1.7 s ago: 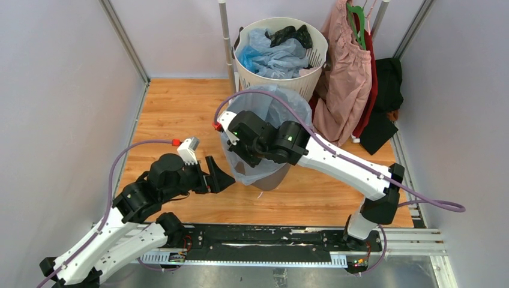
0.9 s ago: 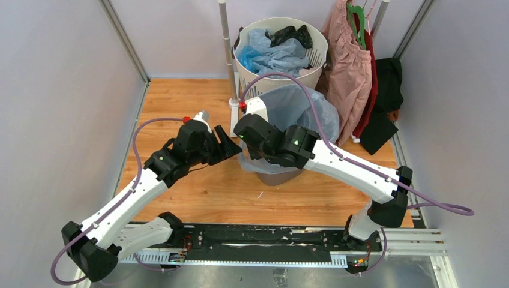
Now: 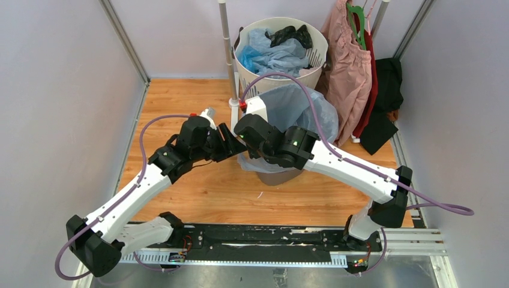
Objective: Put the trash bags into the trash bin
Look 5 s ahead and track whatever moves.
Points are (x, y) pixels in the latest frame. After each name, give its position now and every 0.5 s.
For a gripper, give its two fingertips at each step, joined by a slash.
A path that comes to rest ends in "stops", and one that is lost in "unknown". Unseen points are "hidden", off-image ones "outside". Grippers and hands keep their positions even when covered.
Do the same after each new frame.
robot's left gripper: (237, 152)/(246, 148) (238, 159)/(245, 155) (245, 156)/(245, 156) (240, 159)/(240, 159) (236, 159)/(236, 159) (237, 152)/(237, 152) (254, 156)/(255, 155) (249, 155)/(258, 152) (223, 154)/(236, 151) (220, 133)/(235, 133) (220, 139)/(234, 139)
robot's right gripper: (252, 144)/(252, 144) (252, 143)/(252, 143) (251, 143)/(252, 143) (255, 141)/(255, 141) (256, 141)/(256, 141) (258, 139)/(258, 139) (259, 139)/(259, 139) (262, 139)/(262, 139) (247, 142)/(269, 135) (307, 113)/(332, 110) (313, 122)/(333, 118)

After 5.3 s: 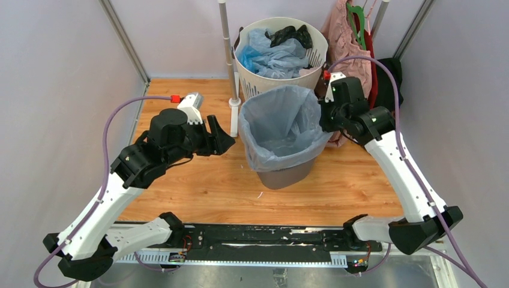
grey trash bin: (285, 138) (279, 143) (272, 147) (271, 148) (269, 149) stops
translucent blue trash bag: (285, 129) (280, 134) (271, 138) (271, 139) (269, 141) stops
robot's right gripper: (322, 122)/(323, 122) (313, 135)/(314, 135) (305, 129)/(328, 133) (327, 127)/(347, 133) (308, 155)/(321, 157) (303, 174)/(314, 173) (320, 164)/(331, 165) (315, 157)/(327, 162) (302, 156)/(309, 159) (305, 161)/(305, 161) (308, 168)/(310, 169)

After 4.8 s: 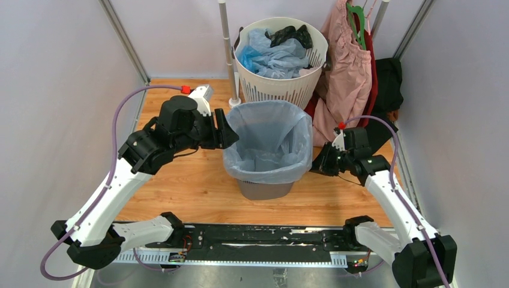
grey trash bin: (267, 150) (267, 150) (267, 150) (267, 150) (267, 150) (267, 149) (266, 148) (267, 141) (269, 132) stops
translucent blue trash bag: (267, 142) (267, 142) (268, 142) (268, 142) (268, 142) (268, 142) (266, 140) (267, 133) (269, 123) stops
robot's left gripper: (225, 136)/(238, 136) (221, 135)/(235, 136) (200, 124)/(226, 126) (200, 127)/(227, 131) (200, 132)/(227, 137) (215, 139)/(237, 143) (226, 136)/(238, 138) (231, 131)/(236, 131) (236, 115)/(240, 116) (239, 110)/(243, 110) (238, 116)/(242, 117)
robot's right gripper: (308, 169)/(309, 169) (309, 159)/(324, 164) (322, 131)/(339, 133) (313, 126)/(331, 122) (303, 132)/(322, 129) (296, 136)/(310, 134) (301, 139)/(301, 139) (300, 135)/(300, 135) (304, 122)/(304, 122) stops

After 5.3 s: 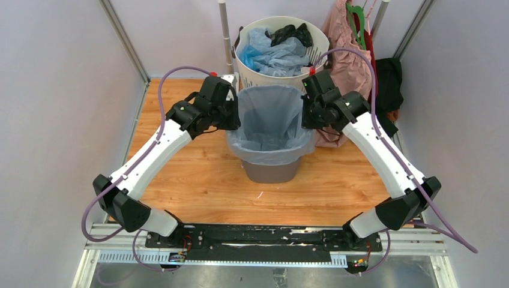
robot's left gripper: (237, 123)/(241, 124) (228, 132)/(251, 134) (212, 113)/(238, 117) (183, 156)/(208, 158) (189, 158)/(214, 157) (184, 154)/(208, 157) (172, 154)/(196, 155) (176, 140)/(199, 142) stops
robot's right gripper: (304, 125)/(304, 125) (295, 134)/(311, 134) (301, 117)/(326, 117) (344, 156)/(371, 157) (344, 160)/(370, 164) (354, 159)/(378, 168) (350, 156)/(372, 164) (347, 150)/(369, 157) (337, 152)/(359, 154) (333, 143)/(355, 142) (333, 144)/(355, 143)

